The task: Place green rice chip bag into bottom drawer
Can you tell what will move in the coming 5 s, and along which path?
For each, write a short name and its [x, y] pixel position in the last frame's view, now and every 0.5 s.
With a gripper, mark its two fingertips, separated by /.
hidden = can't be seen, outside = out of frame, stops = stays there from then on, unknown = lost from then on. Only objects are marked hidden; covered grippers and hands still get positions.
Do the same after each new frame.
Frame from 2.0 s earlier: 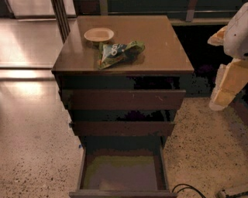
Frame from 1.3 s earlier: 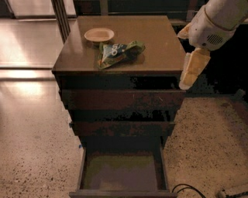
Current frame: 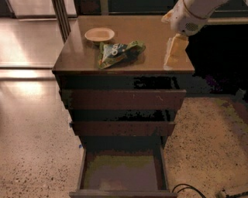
green rice chip bag: [120, 54] [120, 54] [120, 54] [120, 54] [120, 54] [120, 54] [117, 53] [115, 53] [115, 50] [114, 46] [112, 38]
robot gripper: [162, 20]/[167, 68] [148, 21]/[154, 65] [143, 22]/[149, 65] [143, 22]/[148, 64] [140, 21]/[144, 62] [133, 21]/[137, 61] [124, 30]/[128, 59] [119, 40]/[123, 56] [120, 42]/[122, 53] [119, 38]/[122, 49] [117, 29]/[121, 40]

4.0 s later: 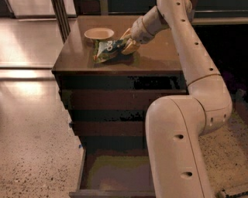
green rice chip bag: [115, 50] [114, 46] [112, 38] [109, 29] [111, 21] [114, 18] [115, 28] [119, 34] [121, 44] [124, 58] [131, 83]
robot gripper: [120, 42]/[122, 53] [119, 38]/[122, 49] [117, 29]/[121, 40] [115, 18]/[120, 30] [118, 10]/[124, 24] [122, 9]/[127, 24] [122, 19]/[127, 33] [129, 24]/[133, 40] [131, 32]/[134, 49] [136, 48]/[139, 64] [145, 75]/[146, 91]

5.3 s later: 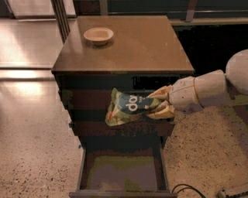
green rice chip bag: [134, 107] [136, 131] [138, 133] [138, 143] [133, 151] [128, 158] [126, 159] [123, 162] [121, 166] [120, 169] [120, 170]
robot gripper: [145, 100]/[147, 115] [146, 125]/[148, 139] [147, 127]/[148, 141] [145, 139]/[146, 153] [139, 148]/[140, 159] [135, 154]/[135, 165] [133, 155]/[133, 166] [129, 158]/[130, 169] [127, 161]/[127, 171] [126, 164]/[126, 174] [125, 165]/[125, 174]

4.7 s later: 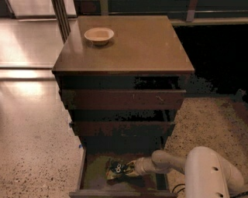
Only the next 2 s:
green rice chip bag: [120, 170] [119, 170] [119, 170] [118, 172] [117, 175]
robot gripper: [126, 165]/[126, 174] [125, 165]/[125, 174] [125, 165]/[125, 174] [126, 163]/[126, 177] [130, 155]/[128, 185]

